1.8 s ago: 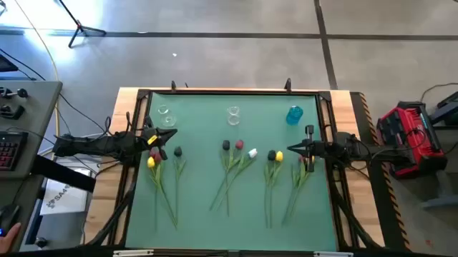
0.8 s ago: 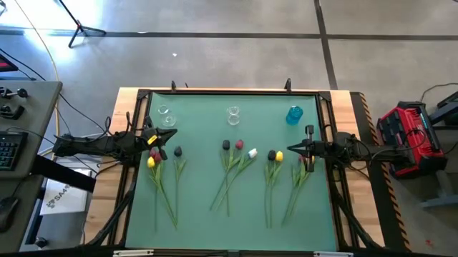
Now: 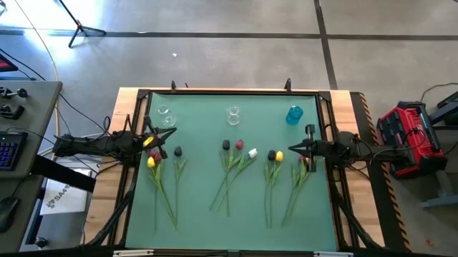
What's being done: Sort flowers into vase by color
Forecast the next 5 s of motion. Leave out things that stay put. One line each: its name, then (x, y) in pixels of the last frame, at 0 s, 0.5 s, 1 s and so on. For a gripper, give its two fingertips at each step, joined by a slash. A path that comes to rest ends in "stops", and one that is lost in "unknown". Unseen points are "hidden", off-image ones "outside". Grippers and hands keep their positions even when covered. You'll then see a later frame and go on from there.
yellow tulip: (300, 183) (300, 183) (300, 183) (300, 183) (300, 183) (300, 183) (300, 182) (298, 179) (297, 176) (295, 169) (296, 134)
robot's left gripper: (177, 129)/(177, 129) (164, 113)/(164, 113) (161, 110)/(161, 110) (166, 121)/(166, 121) (189, 138)/(188, 140) (199, 140)/(199, 143) (201, 139)/(202, 142) (201, 135)/(202, 138) stops
robot's right gripper: (289, 147)/(289, 147) (303, 116)/(303, 116) (294, 127)/(294, 127) (305, 135)/(305, 135) (305, 158)/(311, 158) (303, 166)/(309, 168) (305, 165)/(308, 166) (306, 165)/(308, 166) (304, 165)/(304, 165) (299, 150)/(299, 150) (299, 115)/(299, 115)

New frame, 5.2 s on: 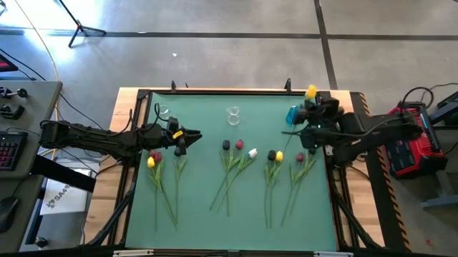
yellow tulip: (299, 116) (313, 90) (312, 84) (311, 77) (310, 78) (308, 79) (301, 90) (297, 88) stops
robot's left gripper: (201, 133)/(202, 136) (201, 133)/(202, 136) (201, 133)/(202, 136) (200, 134)/(202, 137) (200, 134)/(202, 137) (200, 135)/(202, 138) (200, 135)/(202, 138) (200, 136)/(201, 139) (200, 138)/(202, 141) (199, 150)/(200, 154) (199, 154)/(199, 158)
robot's right gripper: (308, 99)/(308, 99) (322, 78)/(322, 78) (322, 64)/(322, 64) (317, 64)/(317, 64) (319, 61)/(319, 61) (313, 67)/(313, 67) (304, 81)/(305, 81) (296, 83)/(305, 84) (276, 110)/(283, 110) (267, 156)/(273, 156) (271, 165)/(277, 166)

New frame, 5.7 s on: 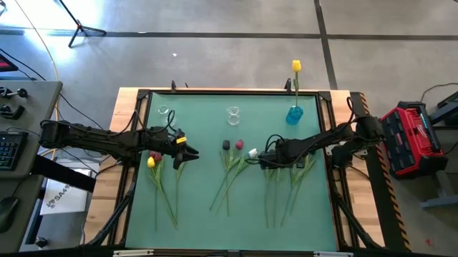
yellow tulip: (278, 185) (278, 192) (278, 196) (277, 195) (276, 190) (284, 163) (294, 132) (306, 103) (315, 84) (313, 78) (310, 79)
robot's left gripper: (198, 154)/(199, 157) (198, 154)/(198, 158) (197, 150)/(198, 154) (197, 150)/(198, 154) (197, 149)/(199, 152) (199, 144)/(201, 148) (205, 140)/(206, 143) (216, 132)/(218, 136) (216, 128)/(217, 132) stops
robot's right gripper: (276, 162)/(282, 162) (275, 172)/(282, 173) (280, 171)/(287, 172) (280, 173)/(283, 174) (276, 171)/(277, 171) (288, 140)/(288, 140) (298, 112)/(298, 112) (320, 84)/(320, 84) (332, 65)/(332, 65) (323, 62)/(323, 62) (318, 64)/(318, 64)

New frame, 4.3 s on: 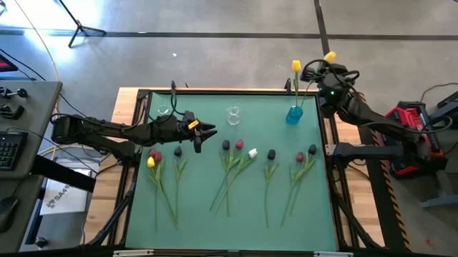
yellow tulip: (313, 78) (312, 79) (309, 79) (309, 76) (306, 83) (301, 92) (300, 90) stops
robot's left gripper: (216, 127)/(217, 131) (215, 128)/(217, 132) (215, 132)/(217, 136) (215, 134)/(216, 139) (215, 134)/(216, 138) (214, 132)/(216, 136) (208, 142)/(210, 146) (207, 144)/(210, 147) (191, 148)/(193, 150) (174, 162)/(176, 163) (156, 167)/(159, 168)
robot's right gripper: (324, 63)/(324, 63) (322, 63)/(322, 63) (317, 67)/(317, 67) (320, 59)/(320, 59) (316, 64)/(316, 64) (304, 82)/(309, 82) (311, 80)/(319, 82) (298, 90)/(304, 90) (270, 113)/(276, 111) (252, 131)/(258, 128) (254, 137)/(261, 134)

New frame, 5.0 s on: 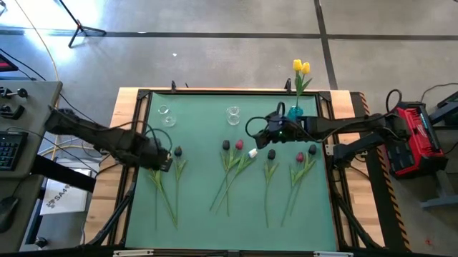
yellow tulip: (161, 188) (161, 188) (161, 188) (162, 189) (169, 181) (177, 170) (169, 187) stops
dark red tulip: (157, 186) (157, 186) (157, 186) (157, 186) (167, 177) (179, 166) (166, 182) (163, 186) stops
robot's left gripper: (156, 167)/(159, 168) (153, 172)/(160, 173) (153, 176)/(160, 176) (153, 174)/(159, 174) (162, 176)/(162, 176) (180, 157)/(180, 157) (166, 175)/(167, 175) (169, 175)/(171, 175) (171, 170)/(173, 170) (172, 172)/(174, 172) (167, 170)/(169, 170)
robot's right gripper: (254, 137)/(261, 134) (255, 136)/(262, 132) (256, 137)/(262, 133) (257, 137)/(263, 133) (257, 136)/(263, 132) (244, 140)/(248, 137) (247, 147)/(252, 144) (247, 148)/(252, 145) (248, 154)/(252, 150) stops

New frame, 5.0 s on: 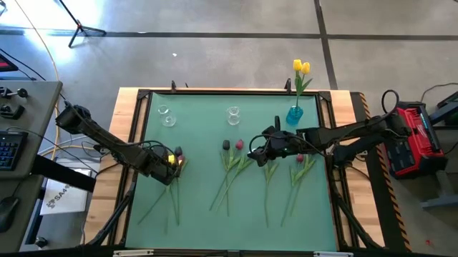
yellow tulip: (168, 190) (169, 188) (169, 185) (169, 183) (168, 181) (166, 182) (162, 184) (163, 184) (169, 174) (185, 153) (210, 143)
dark red tulip: (163, 186) (164, 184) (165, 182) (167, 180) (169, 178) (167, 177) (161, 177) stops
robot's left gripper: (167, 170)/(169, 170) (171, 172)/(173, 173) (175, 171)/(175, 171) (171, 165)/(172, 166) (174, 165)/(174, 165) (167, 163)/(169, 164) (170, 162)/(172, 163) (172, 163)/(175, 164) (179, 164)/(179, 165) (201, 136)/(201, 136) (220, 128)/(220, 129)
robot's right gripper: (249, 155)/(254, 152) (249, 154)/(254, 151) (248, 154)/(253, 151) (248, 153)/(253, 151) (248, 153)/(253, 150) (247, 153)/(254, 149) (248, 151)/(254, 149) (248, 151)/(254, 149) (248, 150)/(254, 148) (240, 146)/(244, 142) (237, 144)/(239, 138)

